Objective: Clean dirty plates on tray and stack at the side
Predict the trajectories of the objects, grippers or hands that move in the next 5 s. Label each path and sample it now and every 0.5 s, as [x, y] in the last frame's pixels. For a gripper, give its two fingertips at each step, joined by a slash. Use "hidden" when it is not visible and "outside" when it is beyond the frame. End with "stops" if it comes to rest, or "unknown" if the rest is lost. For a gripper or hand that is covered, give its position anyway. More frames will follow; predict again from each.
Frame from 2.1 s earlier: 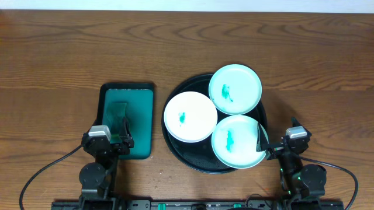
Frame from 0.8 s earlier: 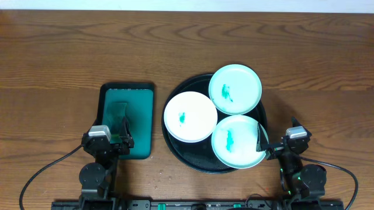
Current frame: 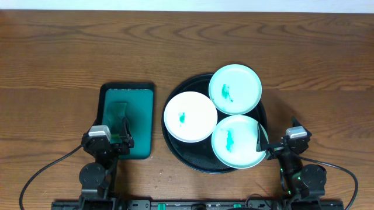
robot's left gripper: [99, 121]/[123, 119] [99, 121]/[123, 119] [105, 121]/[128, 120] [106, 111]/[130, 108] [103, 114]/[129, 110] [109, 122]/[134, 118] stops
robot's right gripper: [259, 124]/[290, 118] [259, 124]/[290, 118] [259, 124]/[290, 118] [259, 124]/[290, 118] [259, 124]/[290, 118] [259, 124]/[290, 118] [257, 124]/[285, 119] [246, 117]/[271, 112] [214, 116]/[239, 111] [202, 113]/[223, 111] [203, 116]/[219, 117]

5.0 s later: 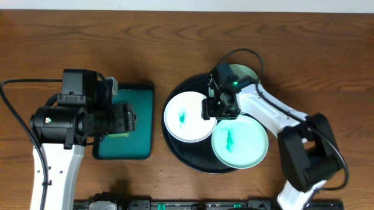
white plate: [191, 117] [188, 116] [181, 117] [179, 117] [182, 117] [184, 117] stops
mint green plate: [235, 89] [234, 90] [226, 87] [221, 85] [224, 86] [227, 87] [230, 87] stops
round black tray: [214, 123] [212, 123] [208, 122] stops
green and yellow sponge: [117, 119] [117, 119] [117, 119] [117, 119] [117, 119] [117, 119] [117, 119] [120, 117] [124, 114] [109, 86] [106, 81]
robot's left gripper: [109, 122]/[135, 118] [109, 121]/[135, 117] [105, 114]/[130, 108] [115, 116]/[128, 113] [114, 118]/[125, 115] [116, 119]/[126, 116] [112, 118]/[122, 115] [117, 117]/[118, 117] [123, 111]/[125, 111] [105, 85]/[107, 84] [100, 80]/[102, 80]
robot's right gripper: [203, 115]/[219, 116] [211, 114]/[211, 114] [202, 114]/[202, 114] [203, 116]/[203, 116] [207, 116]/[207, 116] [212, 116]/[212, 116] stops

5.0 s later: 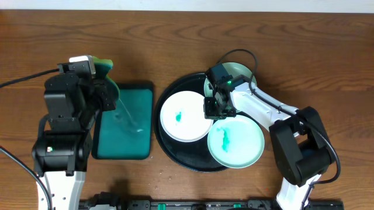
white plate: [186, 116] [186, 116] [186, 116] [186, 116] [186, 116] [186, 116] [188, 116] [195, 115] stops
mint green plate: [236, 142] [236, 142] [236, 142] [236, 142] [236, 142] [236, 142] [237, 142] [243, 141] stops
mint green plate: [230, 88] [230, 88] [230, 88] [230, 88] [230, 88] [230, 88] [232, 88] [239, 88] stops
green and yellow sponge: [106, 81] [105, 81] [105, 81] [117, 105] [129, 118] [164, 112] [177, 116] [198, 117] stops
robot's left gripper: [100, 80]/[102, 80] [99, 80]/[100, 80] [99, 81]/[101, 80] [117, 109]/[118, 109] [127, 117]/[129, 116] [165, 109]/[167, 109] [175, 112]/[177, 112] [207, 118]/[208, 118] [189, 112]/[190, 112] [177, 108]/[179, 108] [205, 120]/[207, 119]

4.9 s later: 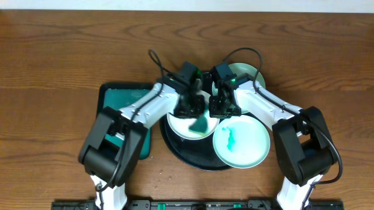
white plate: [193, 115] [193, 115] [193, 116] [193, 116] [193, 116] [193, 116] [192, 116] [191, 115] [190, 111] [201, 106] [207, 95]
green and yellow sponge: [198, 117] [192, 114] [186, 110] [179, 109] [170, 113] [142, 113] [135, 115] [127, 116] [123, 117] stops
robot's left gripper: [201, 116]/[203, 116] [206, 103]/[207, 103] [182, 98]/[183, 98] [176, 112]/[178, 111] [182, 118]/[184, 118] [129, 112]/[131, 111] [114, 112]/[116, 111] stops
robot's right gripper: [219, 115]/[219, 115] [219, 115]/[219, 115] [219, 115]/[219, 115] [218, 115]/[218, 115] [218, 116]/[218, 116] [216, 115]/[216, 115] [217, 107]/[217, 107] [232, 111]/[232, 111] [213, 109]/[213, 109] [227, 99]/[227, 99] [236, 87]/[236, 87]

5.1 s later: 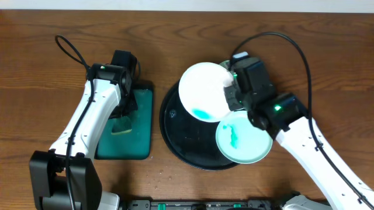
white plate: [208, 92] [209, 91] [211, 94] [208, 95] [203, 98] [208, 101] [273, 78] [301, 75] [305, 84] [309, 93] [309, 93]
robot's right gripper: [236, 83]/[236, 83] [231, 81]/[231, 81] [219, 86]/[219, 86] [210, 91]/[210, 91] [207, 94]/[207, 94] [221, 95]/[221, 95] [287, 79]/[287, 79] [337, 103]/[337, 103] [324, 112]/[328, 119] [305, 88]/[315, 99] [275, 124]/[285, 132]

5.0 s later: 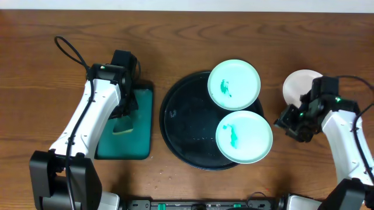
mint green plate: [244, 137] [244, 137] [242, 137] [234, 133] [222, 128] [214, 125] stops
mint green plate: [234, 85] [234, 85] [234, 85] [231, 81] [228, 79] [225, 77] [222, 75] stops
green and yellow sponge: [123, 117] [124, 116] [124, 116] [124, 116] [125, 114] [130, 118] [133, 121] [132, 117] [154, 114] [193, 116] [202, 120]
robot's left gripper: [116, 113]/[118, 113] [117, 113]/[119, 113] [117, 113]/[119, 113] [117, 113]/[119, 113] [118, 112]/[119, 112] [123, 114]/[125, 114] [132, 119]/[133, 118] [128, 115]/[130, 115] [136, 96]/[138, 96] [197, 111]/[198, 111] [207, 119]/[208, 119]
robot's right gripper: [275, 124]/[285, 132] [265, 125]/[277, 134] [263, 132]/[271, 138] [258, 136]/[258, 136] [242, 130]/[242, 130] [237, 126]/[237, 126] stops

